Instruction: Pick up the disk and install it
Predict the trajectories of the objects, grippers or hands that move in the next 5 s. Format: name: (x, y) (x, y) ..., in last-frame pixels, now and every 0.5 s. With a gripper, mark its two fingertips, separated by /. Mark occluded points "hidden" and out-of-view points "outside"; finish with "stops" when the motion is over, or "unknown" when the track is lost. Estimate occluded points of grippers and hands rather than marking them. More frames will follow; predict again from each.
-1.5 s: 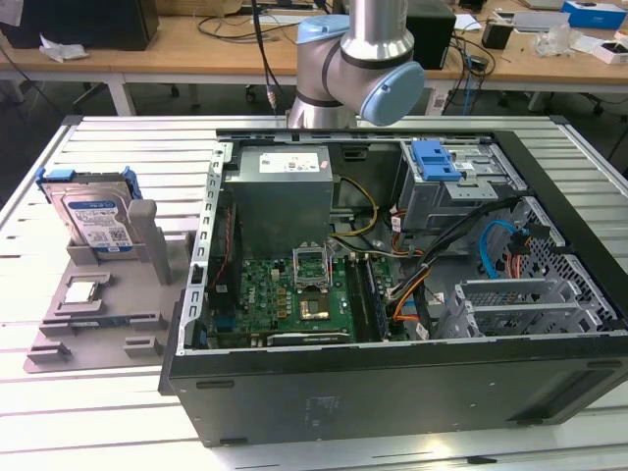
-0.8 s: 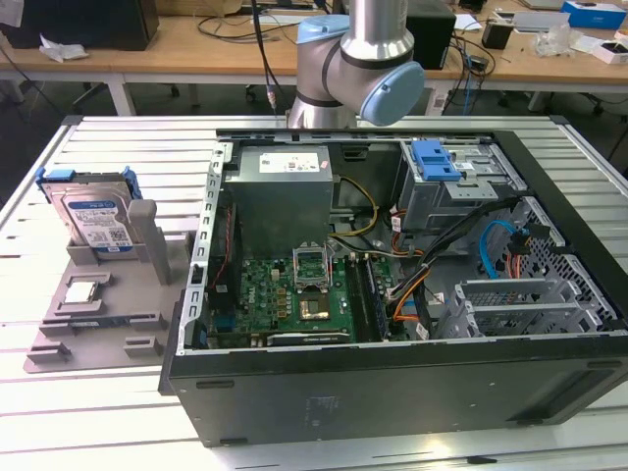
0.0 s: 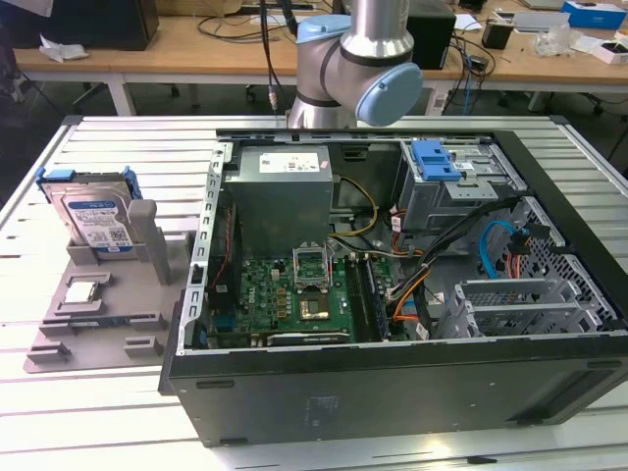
robot gripper: (0, 139)/(16, 99) (2, 142)/(20, 102) (4, 145)/(25, 104) (6, 148)/(29, 107) (11, 152)/(34, 112) (19, 160)/(42, 123) (28, 169)/(49, 135) (37, 175)/(56, 144) (47, 180)/(63, 150) (58, 192)/(72, 163) (69, 203)/(80, 176)

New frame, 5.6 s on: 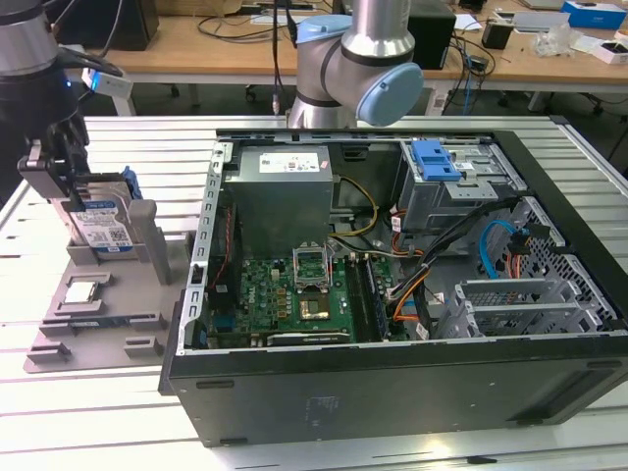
robot gripper: (76, 211)/(85, 186) (77, 213)/(87, 189) (78, 214)/(87, 191) (79, 214)/(86, 193) (79, 213)/(85, 196) stops

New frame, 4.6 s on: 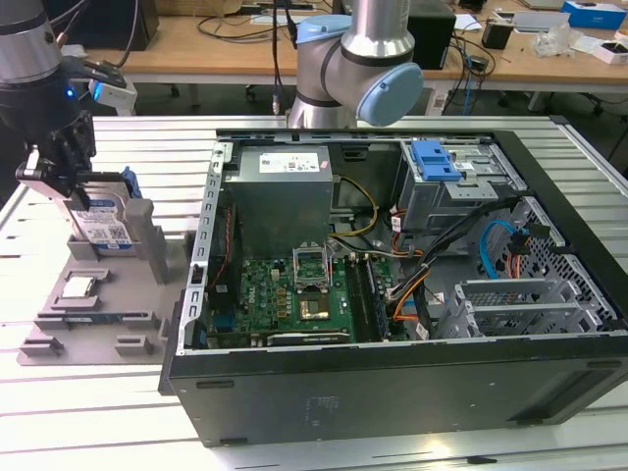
hard disk in blue caddy: (96, 212) (96, 212) (96, 211) (94, 208) (91, 200) (88, 194) (86, 189) (84, 184) (81, 179) (78, 173) (76, 168)
robot gripper: (78, 210)/(83, 198) (78, 210)/(83, 198) (78, 209)/(83, 197) (77, 206)/(81, 194) (72, 197)/(77, 185) (68, 190)/(73, 178) (65, 185)/(71, 173) (62, 179)/(68, 168) (59, 173)/(65, 161) (56, 167)/(62, 155) (53, 161)/(59, 149)

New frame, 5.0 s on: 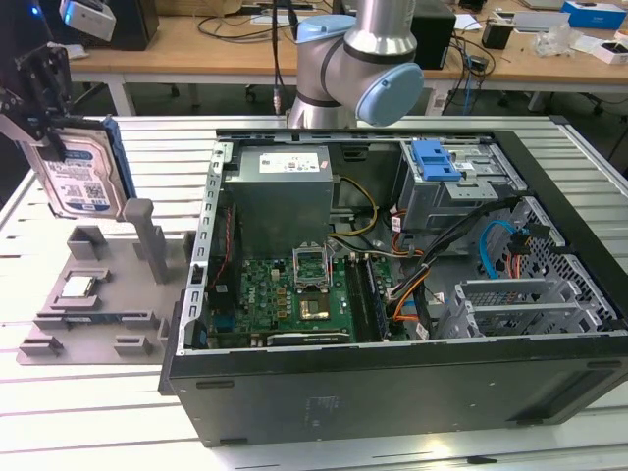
hard disk in blue caddy: (76, 168) (72, 160) (69, 153) (66, 145) (62, 136) (59, 126) (55, 117) (52, 108) (49, 100) (46, 92) (43, 85)
robot gripper: (53, 161)/(59, 149) (49, 153)/(55, 141) (44, 145)/(51, 134) (39, 136)/(46, 124) (34, 126)/(41, 114) (28, 116)/(36, 104) (23, 106)/(31, 94) (18, 95)/(26, 84) (13, 86)/(22, 75) (9, 79)/(18, 67) (5, 72)/(14, 60)

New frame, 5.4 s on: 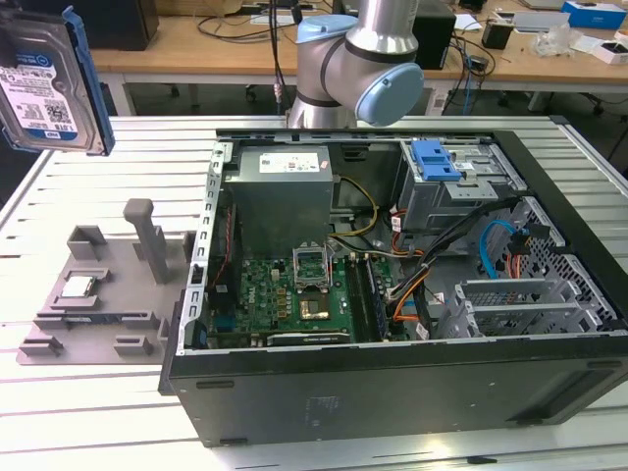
hard disk in blue caddy: (41, 80) (35, 68) (31, 58) (27, 49) (24, 40) (20, 32) (17, 24) (18, 20) (24, 20) (41, 20) (57, 22)
robot gripper: (3, 67)/(12, 55) (0, 54)/(6, 42) outside outside outside outside outside outside outside outside outside

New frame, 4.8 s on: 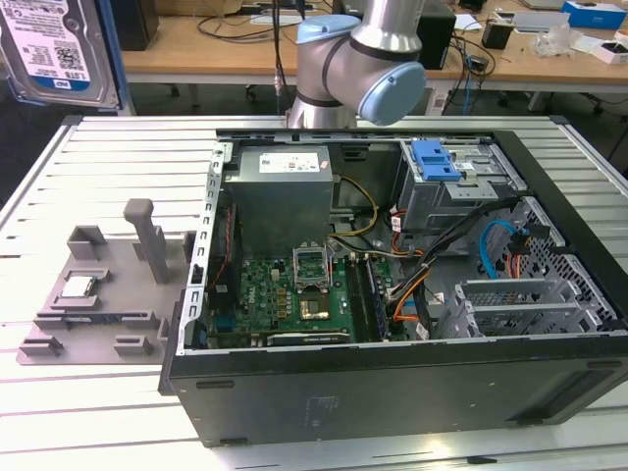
hard disk in blue caddy: (51, 21) (67, 22) (83, 23) (107, 23) (131, 23) (151, 24) (171, 24) (191, 24) (209, 25) (225, 25) (239, 23)
robot gripper: outside outside outside outside outside outside outside (173, 2)/(177, 0) (188, 2)/(191, 0) (206, 2)/(208, 0) (221, 2)/(223, 0)

